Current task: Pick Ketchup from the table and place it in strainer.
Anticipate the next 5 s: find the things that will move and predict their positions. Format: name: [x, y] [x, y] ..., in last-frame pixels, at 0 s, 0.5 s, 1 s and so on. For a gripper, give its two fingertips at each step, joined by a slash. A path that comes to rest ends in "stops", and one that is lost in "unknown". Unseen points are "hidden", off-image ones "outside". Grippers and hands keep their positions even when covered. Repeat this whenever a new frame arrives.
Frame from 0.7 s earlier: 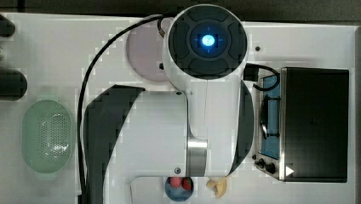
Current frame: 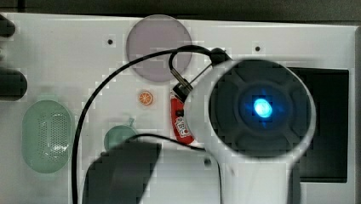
red ketchup bottle: [182, 118] hidden hidden hidden hidden [183, 117] [186, 109] [148, 99] [84, 106] [69, 122] [54, 137]
gripper: [217, 130]/[187, 99] [203, 123]/[174, 109] [198, 126]/[171, 125] [198, 114]/[174, 116] [192, 127]/[170, 130] [189, 121]/[173, 123] [197, 120]/[177, 122] [167, 98]/[141, 99] [79, 125]/[56, 126] [34, 156]/[8, 155] [61, 151]/[33, 144]

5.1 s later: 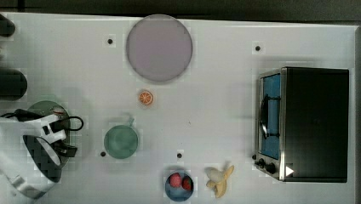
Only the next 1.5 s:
gripper: [71, 150]/[43, 142] [120, 125]/[90, 102] [219, 129]/[200, 93] [219, 140]/[201, 105]

